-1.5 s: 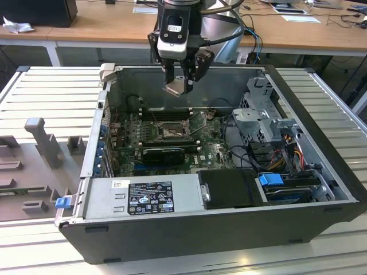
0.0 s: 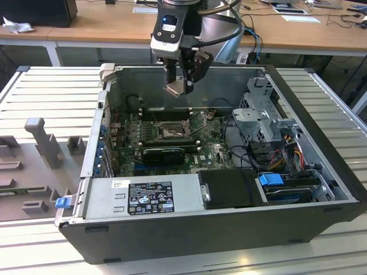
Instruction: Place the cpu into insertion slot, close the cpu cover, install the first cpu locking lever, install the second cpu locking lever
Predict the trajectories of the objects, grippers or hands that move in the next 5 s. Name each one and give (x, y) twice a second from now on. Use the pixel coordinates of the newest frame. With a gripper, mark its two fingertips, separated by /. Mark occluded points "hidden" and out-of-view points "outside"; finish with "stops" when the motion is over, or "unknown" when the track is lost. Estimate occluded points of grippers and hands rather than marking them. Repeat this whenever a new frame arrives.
square silver CPU: (177, 87) (178, 87) (178, 87) (178, 87) (179, 88) (179, 89) (179, 90) (180, 91) (180, 92) stops
gripper: (187, 93)/(173, 84) (187, 93)/(173, 84) (187, 93)/(173, 84) (187, 94)/(174, 84) (187, 94)/(174, 84) (186, 95)/(176, 84) (185, 97)/(178, 85) (184, 99)/(179, 87) (183, 100)/(180, 88) (183, 101)/(181, 89) (182, 103)/(182, 90)

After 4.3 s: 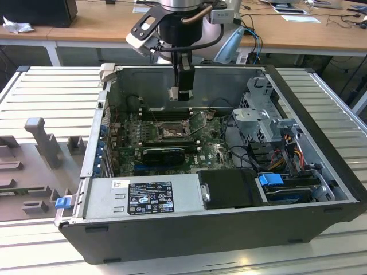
square silver CPU: (181, 93) (181, 94) (180, 96) (179, 97) (179, 101) (179, 104) (178, 108) (178, 111) (177, 114) (177, 117) (176, 119)
gripper: (183, 101)/(180, 89) (182, 102)/(181, 90) (181, 103)/(182, 91) (180, 104)/(182, 92) (180, 108)/(181, 96) (180, 113)/(180, 100) (178, 116)/(178, 103) (179, 118)/(178, 105) (179, 122)/(177, 109) (178, 124)/(176, 112) (178, 126)/(176, 114)

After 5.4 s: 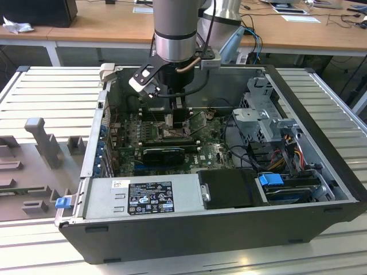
square silver CPU: (175, 121) (175, 123) (174, 124) (174, 126) (173, 128) stops
gripper: (177, 128)/(175, 116) (176, 129)/(174, 117) (175, 130)/(173, 118) (174, 133)/(172, 121) (174, 136)/(172, 124) stops

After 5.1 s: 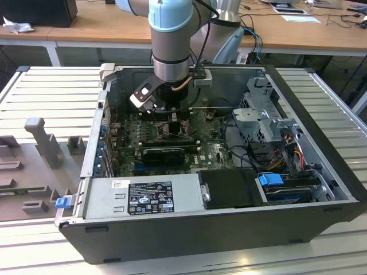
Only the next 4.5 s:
gripper: (174, 137)/(173, 126) (174, 137)/(173, 126) (174, 138)/(173, 124) (174, 136)/(173, 123) (173, 131)/(173, 127) (173, 128)/(173, 128) (173, 127)/(173, 126) (174, 126)/(174, 126) (176, 126)/(176, 126) (176, 124)/(176, 124)

